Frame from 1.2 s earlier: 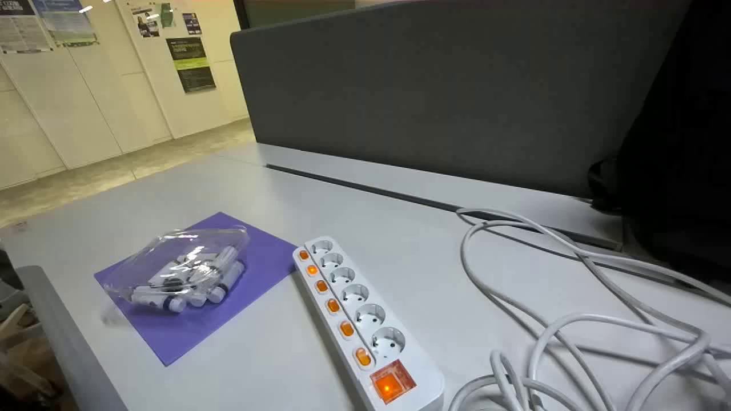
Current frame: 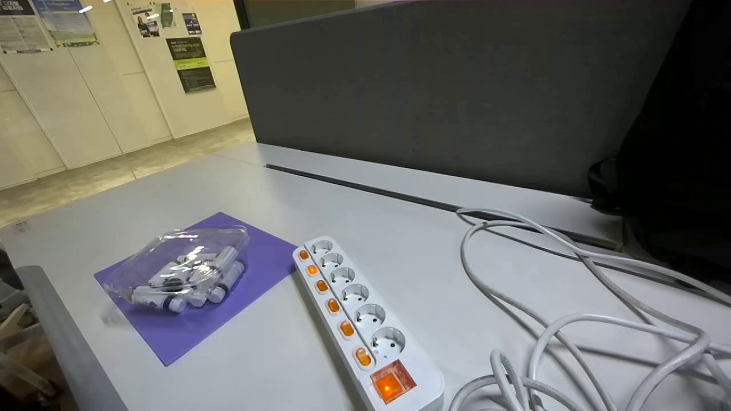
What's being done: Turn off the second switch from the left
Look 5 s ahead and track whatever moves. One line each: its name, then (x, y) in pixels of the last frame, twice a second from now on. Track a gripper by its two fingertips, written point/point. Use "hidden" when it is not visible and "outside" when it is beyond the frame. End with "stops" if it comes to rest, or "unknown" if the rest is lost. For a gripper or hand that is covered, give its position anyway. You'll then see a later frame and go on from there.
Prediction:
black robot gripper: outside (77, 53)/(126, 51) (180, 117)/(218, 122) (243, 174)/(265, 182) (282, 212)/(288, 212) (292, 214)/(297, 214) (300, 229)/(306, 229) (304, 252)/(309, 252) (299, 265)/(304, 265) (301, 269)/(306, 269) (306, 269)/(312, 269)

